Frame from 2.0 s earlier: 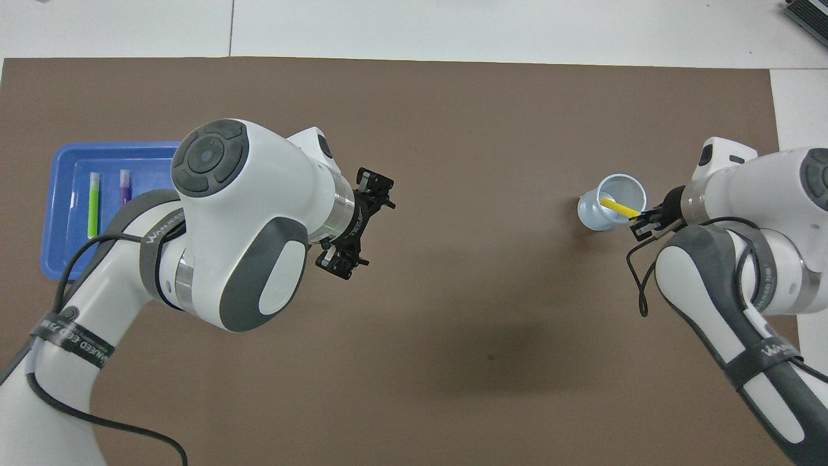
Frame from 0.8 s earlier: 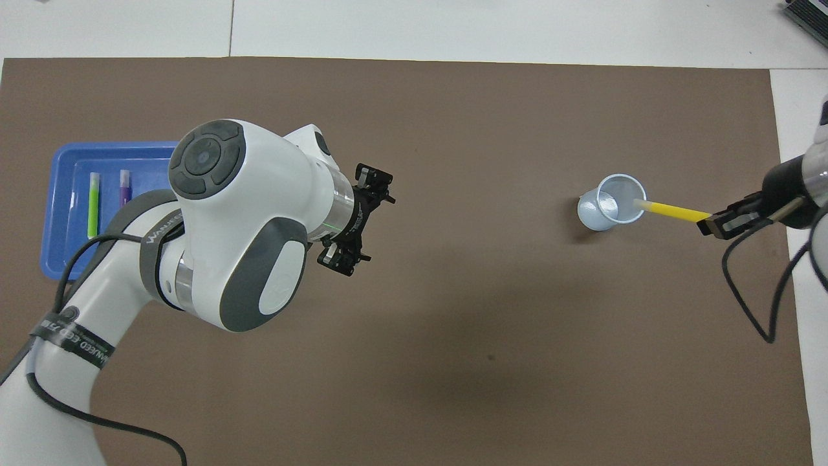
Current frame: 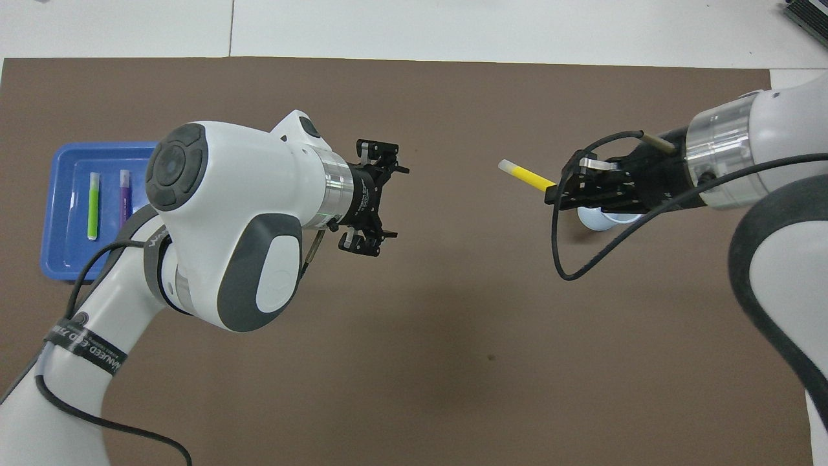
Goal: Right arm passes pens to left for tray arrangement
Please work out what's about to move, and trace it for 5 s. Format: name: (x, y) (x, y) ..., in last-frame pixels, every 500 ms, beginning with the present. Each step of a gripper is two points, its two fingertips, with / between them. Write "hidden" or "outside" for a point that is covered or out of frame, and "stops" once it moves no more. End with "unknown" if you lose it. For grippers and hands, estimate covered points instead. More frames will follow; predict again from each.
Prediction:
yellow pen: (536, 180) (481, 184) (471, 186) (470, 189) (467, 196) (459, 199) (443, 198) (401, 192) (349, 185) (254, 179) (173, 177)
robot's left gripper: (401, 170)/(391, 229) (433, 155)/(430, 218) (459, 158)/(458, 219) (472, 175)/(472, 215) (472, 182)/(472, 202) (471, 186)/(471, 199) (466, 185)/(466, 197) (415, 182)/(413, 193) (321, 171)/(317, 182) (218, 175)/(210, 183) (179, 178)/(169, 183)
robot's right gripper: (561, 201)/(552, 197) (500, 206)/(490, 200) (489, 209)/(479, 202) (487, 212)/(477, 206) (485, 214)/(475, 208) (487, 208)/(477, 202) (500, 213)/(472, 194) (604, 210)/(550, 190) (742, 207)/(683, 205) (797, 220)/(732, 218) (780, 225)/(714, 224)

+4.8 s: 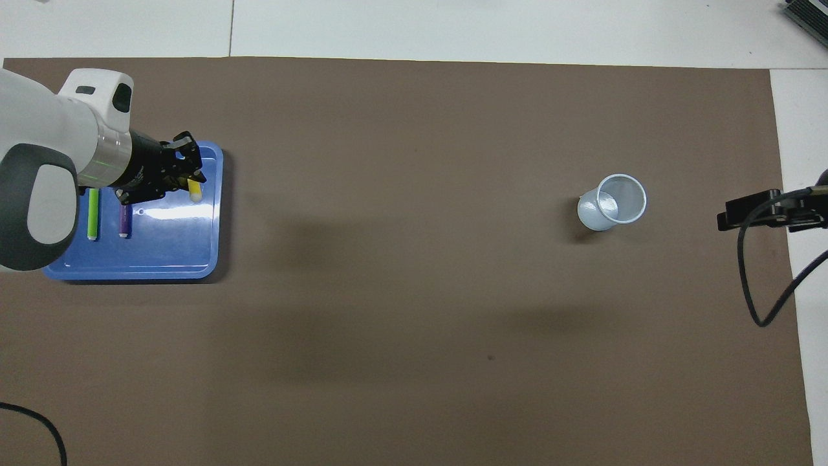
yellow pen: (190, 179) (153, 174) (144, 170) (156, 169) (155, 175) (153, 182) (155, 190) (160, 197) stops
robot's left gripper: (198, 176)/(189, 183) (154, 180)/(144, 183) (146, 177)/(136, 178) (160, 176)/(151, 177) (154, 180)/(145, 181) (157, 193)/(149, 194) (159, 197)/(150, 198) (164, 204)/(154, 205) (170, 204)/(147, 206) (164, 192)/(133, 195) (152, 196)/(101, 201)
robot's right gripper: (786, 224)/(721, 223) (780, 225)/(714, 224) (782, 226)/(717, 224) (781, 226)/(716, 225) (781, 227)/(716, 225) (781, 230)/(715, 231) (782, 231)/(716, 232) (781, 235)/(715, 234) stops

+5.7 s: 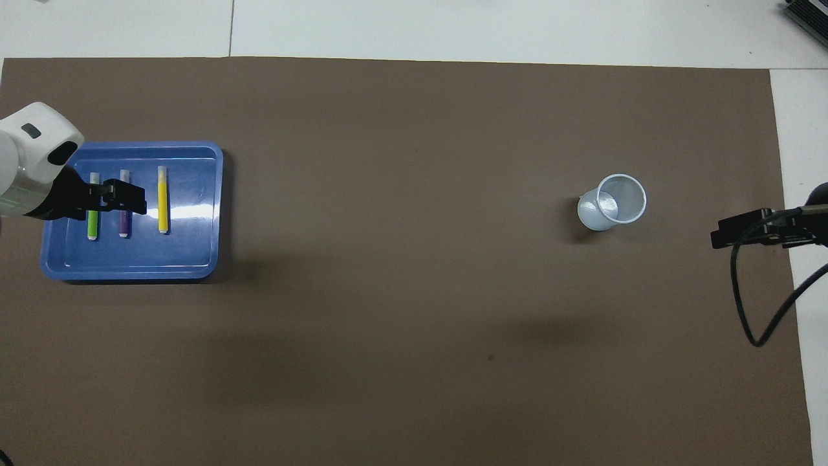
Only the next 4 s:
robot's left gripper: (140, 208)/(79, 216) (135, 211)/(67, 222) (149, 211)/(82, 221) (159, 214)/(93, 226) (154, 214)/(87, 225) (149, 215)/(81, 224) (142, 213)/(73, 218) stops

